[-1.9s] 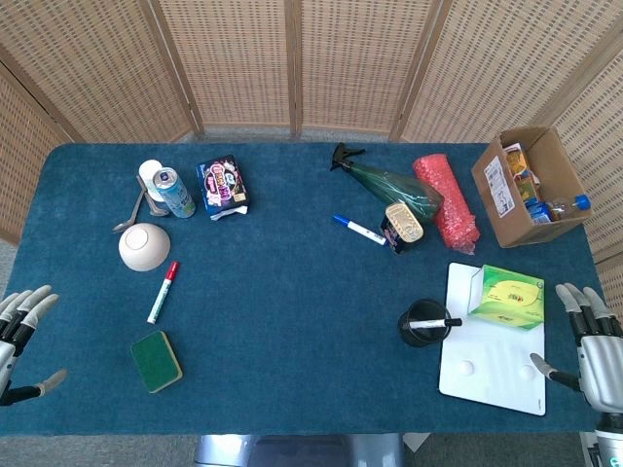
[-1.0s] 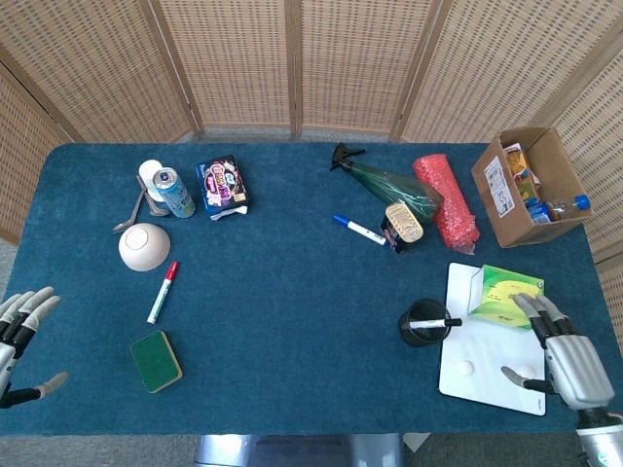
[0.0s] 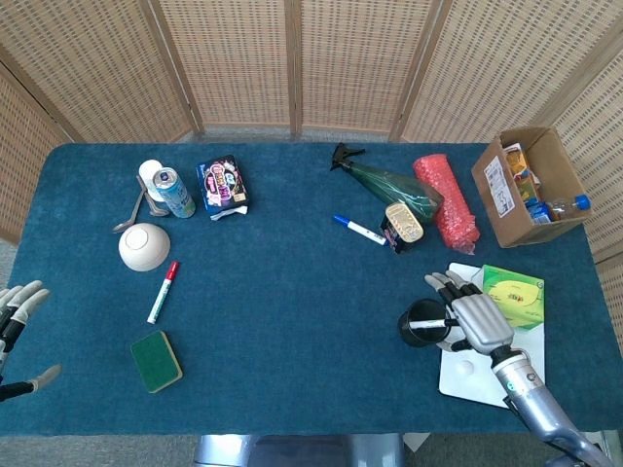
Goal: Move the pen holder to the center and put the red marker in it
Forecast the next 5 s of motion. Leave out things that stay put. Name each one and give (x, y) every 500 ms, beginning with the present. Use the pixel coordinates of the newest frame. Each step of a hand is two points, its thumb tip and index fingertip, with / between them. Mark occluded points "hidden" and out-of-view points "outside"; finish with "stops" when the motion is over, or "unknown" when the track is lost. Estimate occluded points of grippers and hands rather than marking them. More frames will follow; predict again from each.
black mesh pen holder: (424, 323) (422, 322) (414, 322) (363, 315) (303, 318) (267, 315) (255, 306) (259, 303) stops
black-capped white marker: (435, 323) (432, 321) (424, 322) (371, 315) (309, 318) (275, 313) (263, 305) stops
left robot hand: (59, 367)/(48, 292) (59, 367)/(47, 291) (59, 366)/(48, 291) (58, 365)/(46, 290) (55, 365)/(42, 289) (54, 363)/(41, 287) (51, 362)/(38, 285) (50, 362)/(37, 285) (53, 363)/(40, 286) (55, 356)/(39, 280) (60, 352)/(58, 290)
right robot hand: (437, 342)/(426, 278) (432, 341)/(422, 293) (424, 343)/(416, 292) (376, 337)/(360, 285) (317, 339)/(296, 288) (281, 334)/(259, 287) (268, 327)/(246, 278) (283, 322)/(257, 261) (343, 294)/(328, 226) (441, 281)/(448, 211) (510, 306)/(536, 239)

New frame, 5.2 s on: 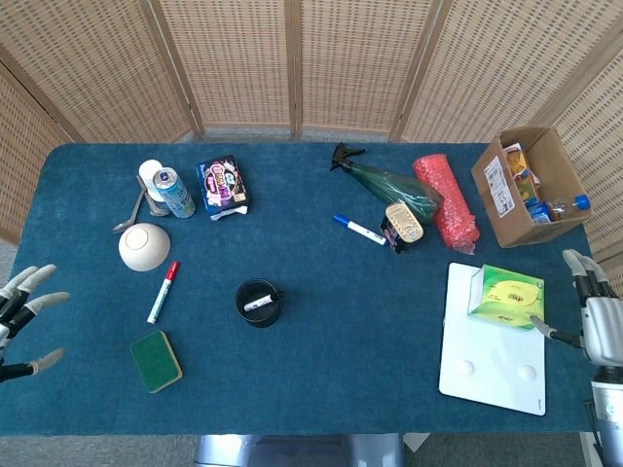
red marker: (163, 292) (163, 292) (163, 292) (163, 292) (163, 292) (163, 292) (163, 292) (170, 271) (175, 256) (199, 279) (208, 297)
left robot hand: (62, 351)/(68, 296) (95, 320)/(117, 280) (148, 287)/(164, 269) (161, 304)/(172, 299) (159, 311)/(172, 309) (158, 314)/(171, 315) (157, 314)/(170, 316) (162, 296)/(176, 295) (165, 286)/(180, 279) (183, 307)/(190, 292) (193, 319)/(195, 301)
right robot hand: (532, 318)/(565, 253) (534, 319)/(572, 255) (538, 317)/(579, 254) (542, 317)/(585, 253) (543, 317)/(587, 253) (545, 317)/(590, 253) (544, 317)/(589, 253) (539, 318)/(582, 254) (533, 319)/(575, 254) (529, 321)/(567, 255) (524, 322)/(560, 256)

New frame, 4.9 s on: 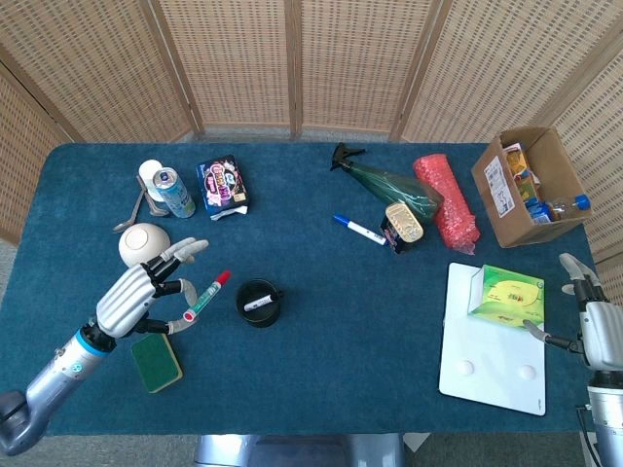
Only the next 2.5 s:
red marker: (206, 296) (214, 300) (237, 293) (258, 304) (268, 307) (269, 309)
left robot hand: (191, 320)/(194, 303) (202, 312)/(199, 296) (228, 304)/(224, 288) (242, 310)/(251, 273) (211, 297)/(227, 260) (127, 304)/(138, 269)

